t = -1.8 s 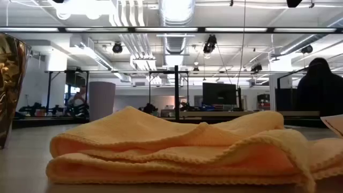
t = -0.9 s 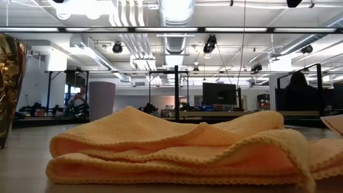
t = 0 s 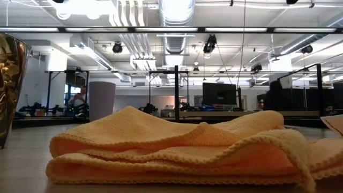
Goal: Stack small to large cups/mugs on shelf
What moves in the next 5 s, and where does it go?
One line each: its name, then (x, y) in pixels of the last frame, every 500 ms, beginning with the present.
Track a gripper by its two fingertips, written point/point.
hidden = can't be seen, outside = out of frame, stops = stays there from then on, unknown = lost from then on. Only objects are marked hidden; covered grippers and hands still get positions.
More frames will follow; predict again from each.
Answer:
robot's left gripper: outside outside outside outside outside outside outside outside outside (174, 5)/outside outside

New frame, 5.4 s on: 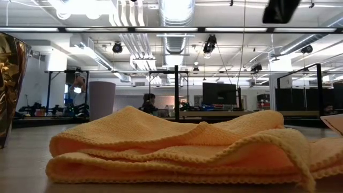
white cup: hidden hidden hidden hidden hidden hidden hidden hidden hidden (294, 55) (237, 60)
robot's right gripper: (288, 19)/(287, 23) (310, 36)/(307, 39) (327, 54)/(318, 61) outside outside outside outside outside outside (281, 49)/(281, 49) (243, 56)/(243, 56)

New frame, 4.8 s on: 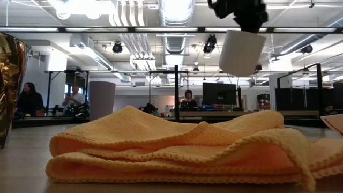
white cup: (242, 53) (224, 64) (208, 70) (204, 83) (200, 89) (198, 93) (198, 96) stops
robot's left gripper: outside outside outside outside outside outside outside outside outside outside (44, 13)/outside
robot's right gripper: (247, 50)/(247, 50) (225, 63)/(225, 63) (214, 73)/(214, 73) (207, 81)/(207, 81) (202, 87)/(202, 87) (203, 91)/(203, 91) (203, 94)/(204, 94) (198, 85)/(200, 86) (201, 51)/(202, 52) outside/(207, 2) outside

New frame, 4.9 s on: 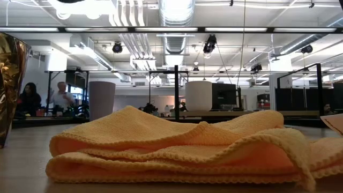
gold faceted cup: (9, 88) (9, 88) (9, 88) (72, 79) (162, 74) (169, 91) (168, 97) (170, 98) (172, 98) stops
robot's left gripper: outside (35, 41)/(16, 30) (33, 59)/(13, 51) (63, 59)/(63, 58) (165, 57)/(165, 57) (161, 74)/(161, 74) (157, 84)/(157, 84) (162, 81)/(162, 79) (170, 75)/(172, 72) (152, 24)/(153, 19) outside
robot's right gripper: outside outside/(204, 0) outside outside outside outside outside outside outside (207, 8)/(206, 11) (183, 30)/(183, 33)

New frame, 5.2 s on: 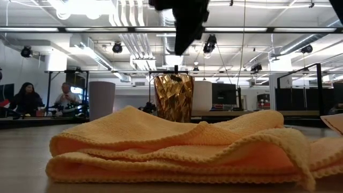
gold faceted cup: (174, 99) (173, 100) (178, 100) (203, 90) (230, 59) (239, 69) (236, 81) (235, 84) (236, 88) (237, 90) (237, 92)
robot's right gripper: (178, 53)/(178, 55) (168, 76)/(169, 77) (174, 81)/(175, 82) (202, 68)/(202, 68) (227, 37)/(227, 37) (231, 54)/(231, 54) (233, 70)/(233, 70) (228, 71)/(228, 71) (229, 72)/(229, 72) (234, 77)/(234, 77) (231, 78)/(232, 78)

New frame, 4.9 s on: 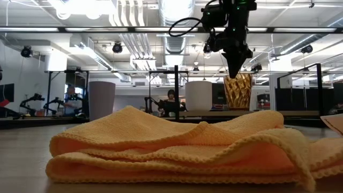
tall lavender cup: (102, 103) (102, 103) (102, 103) (102, 103) (102, 103) (102, 103) (102, 103) (110, 100) (146, 94) (201, 77) (208, 87)
robot's left gripper: outside outside outside (110, 27)/(111, 25) (104, 75)/(105, 76) (114, 77)/(116, 77) (107, 84)/(109, 84) (111, 81)/(111, 81) (143, 61)/(143, 61) (201, 46)/(201, 46) (206, 61)/(206, 61)
robot's right gripper: (232, 78)/(232, 78) (230, 78)/(232, 78) (229, 60)/(230, 61) (223, 24)/(225, 26) (220, 3)/(222, 6) (225, 17)/(226, 19) (230, 28)/(231, 30) (229, 27)/(230, 29) (229, 27)/(230, 29) (230, 26)/(231, 28) (247, 18)/(248, 20)

